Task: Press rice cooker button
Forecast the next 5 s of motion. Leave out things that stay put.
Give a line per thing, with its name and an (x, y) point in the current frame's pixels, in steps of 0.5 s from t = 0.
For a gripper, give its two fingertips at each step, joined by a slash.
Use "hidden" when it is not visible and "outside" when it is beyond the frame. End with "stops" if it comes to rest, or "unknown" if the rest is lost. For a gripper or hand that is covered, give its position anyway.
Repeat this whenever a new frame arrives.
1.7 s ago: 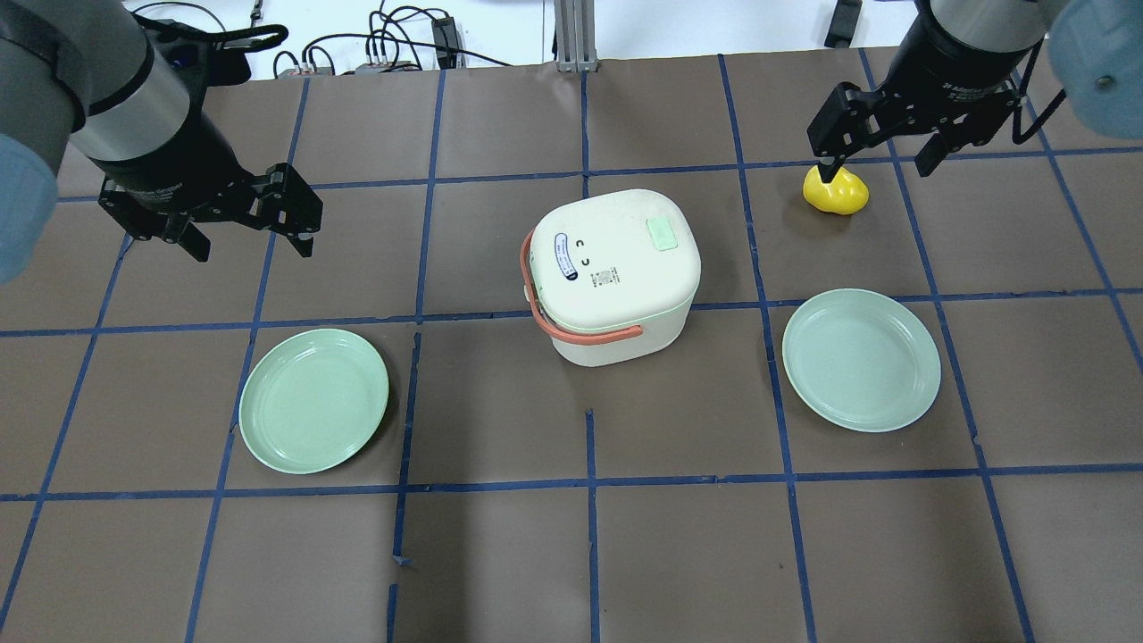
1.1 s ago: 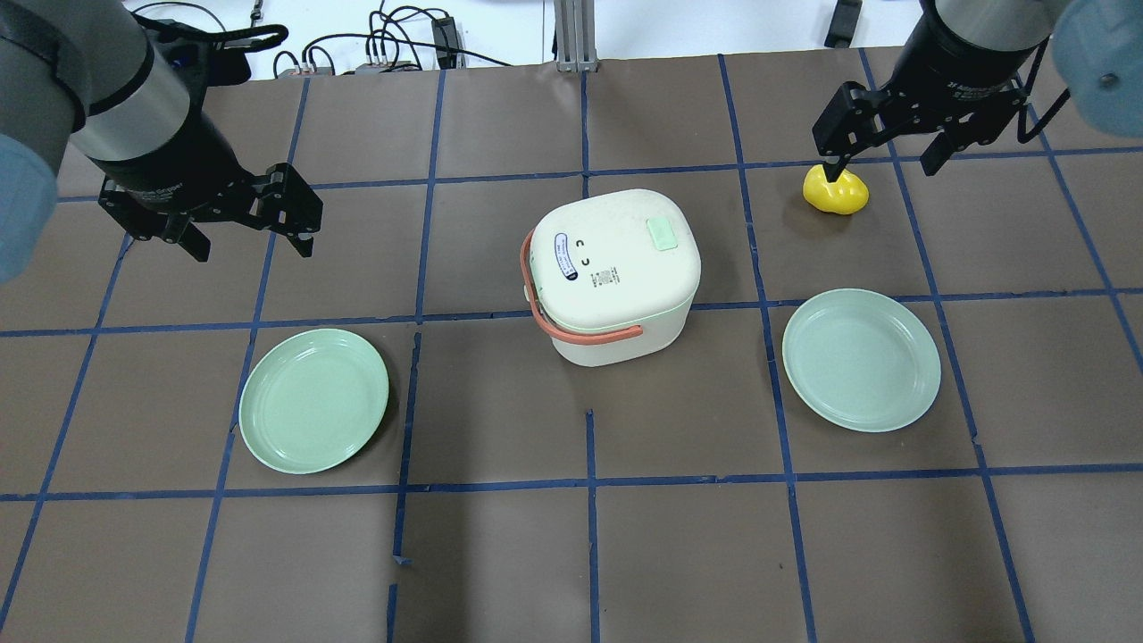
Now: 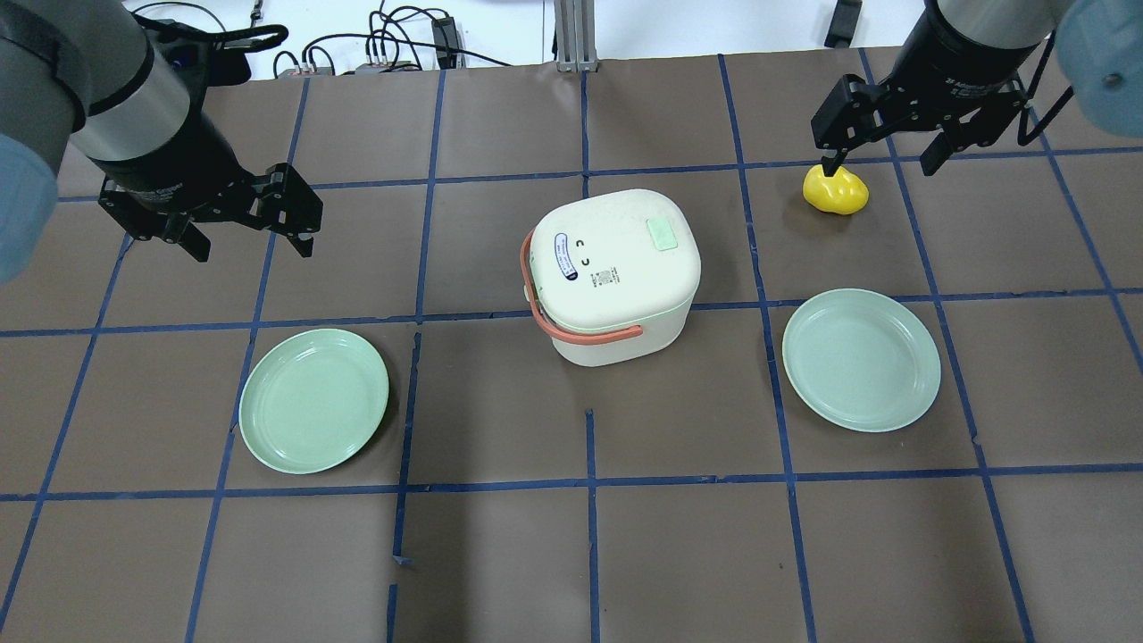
robot's right gripper: (830, 168)/(921, 168) (834, 169)/(906, 168) (857, 166)/(865, 166) (783, 175)/(783, 175) (733, 195)/(733, 195) (702, 207)/(702, 207) (682, 210)/(682, 210) (676, 205)/(677, 205) (658, 201)/(658, 201) stops

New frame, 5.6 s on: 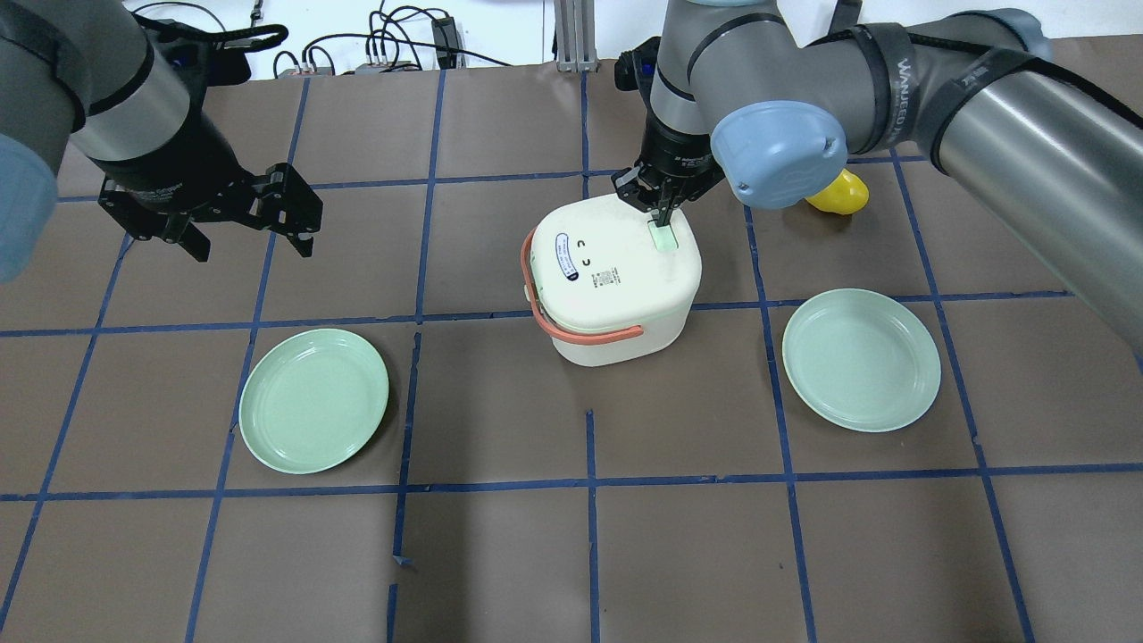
robot's right gripper: (661, 219)/(661, 219) (663, 222)/(663, 222) (666, 218)/(666, 218) (670, 210)/(670, 210) (689, 175)/(720, 170) (747, 133)/(837, 126) (794, 134)/(886, 134) (807, 137)/(900, 135) (817, 141)/(911, 138) (815, 153)/(909, 150) (811, 171)/(905, 167)

